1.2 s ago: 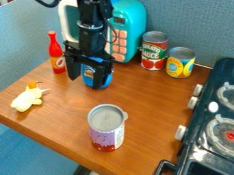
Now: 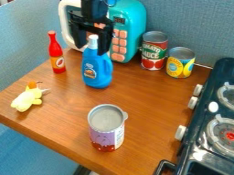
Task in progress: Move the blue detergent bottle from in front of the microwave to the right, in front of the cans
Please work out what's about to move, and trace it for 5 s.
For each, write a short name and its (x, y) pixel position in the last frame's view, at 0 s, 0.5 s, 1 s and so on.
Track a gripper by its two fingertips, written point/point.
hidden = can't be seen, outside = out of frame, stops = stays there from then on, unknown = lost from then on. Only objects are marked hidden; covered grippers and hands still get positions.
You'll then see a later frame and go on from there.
blue detergent bottle: (97, 64) (97, 64) (97, 64) (95, 63) (103, 60) (115, 56) (135, 67) (152, 84) (155, 87) (154, 86) (154, 84)
black robot gripper: (80, 48)/(101, 55) (77, 45)/(97, 51) (76, 40)/(96, 45) (77, 44)/(92, 47) (89, 43)/(101, 46) (103, 40)/(113, 43) (124, 51)/(134, 55) (141, 67)/(152, 73) (142, 71)/(155, 78) (132, 69)/(152, 79) (123, 63)/(144, 72)

